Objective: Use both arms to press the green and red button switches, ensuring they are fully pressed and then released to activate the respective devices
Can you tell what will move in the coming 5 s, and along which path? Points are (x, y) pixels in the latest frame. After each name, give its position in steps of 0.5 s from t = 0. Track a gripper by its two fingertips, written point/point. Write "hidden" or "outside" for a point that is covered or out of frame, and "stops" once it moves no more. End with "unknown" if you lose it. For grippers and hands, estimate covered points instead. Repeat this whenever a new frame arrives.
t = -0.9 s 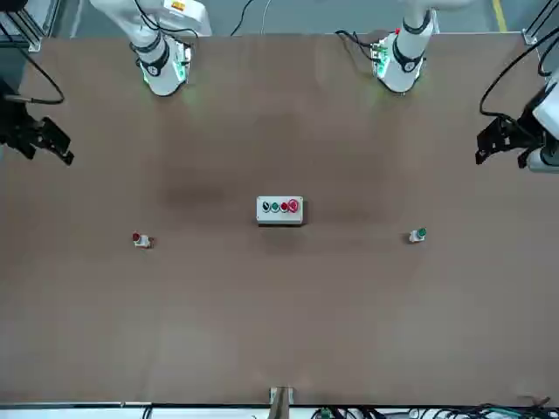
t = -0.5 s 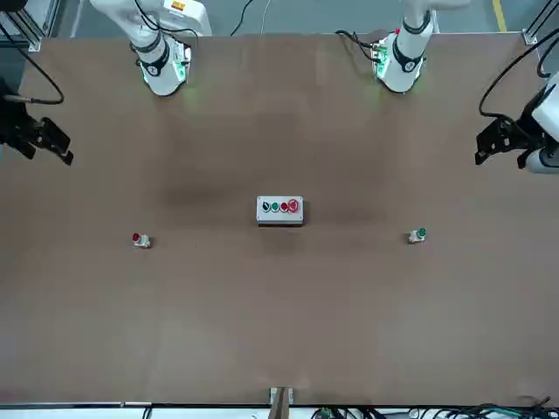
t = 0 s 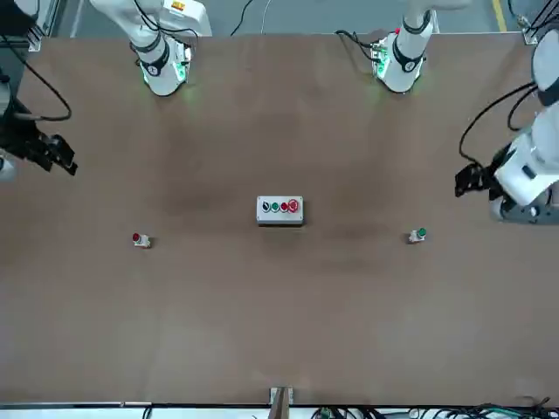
left gripper: (73, 175)/(77, 168) (84, 201)/(87, 195) (100, 216)/(102, 210) (116, 216)/(118, 210) (127, 221)/(128, 216) (133, 221)/(135, 216) (135, 224)/(137, 219) (133, 229)/(135, 224) (131, 234)/(133, 229) (135, 237)/(136, 233) (137, 240)/(139, 236)
right gripper: (457, 196)/(455, 190) (446, 221)/(445, 216) (435, 225)/(433, 221) (430, 230)/(428, 225) (422, 235)/(420, 230) stops

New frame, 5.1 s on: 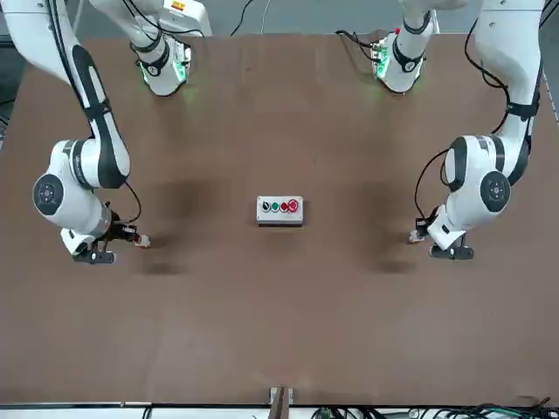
left gripper: (137, 241)/(139, 237) (137, 242)/(139, 237) (137, 243)/(139, 238) (138, 243)/(140, 238) (138, 244)/(140, 239) (138, 244)/(140, 239) (137, 243)/(139, 238) (136, 243)/(138, 237) (128, 232)/(130, 227) (111, 208)/(112, 202) (84, 171)/(86, 164)
right gripper: (420, 236)/(418, 231) (420, 237)/(418, 232) (420, 237)/(418, 232) (420, 237)/(418, 232) (420, 236)/(418, 231) (421, 236)/(419, 231) (432, 237)/(431, 231) (447, 220)/(445, 215) (469, 204)/(467, 197) (478, 182)/(476, 175) (479, 176)/(477, 168)

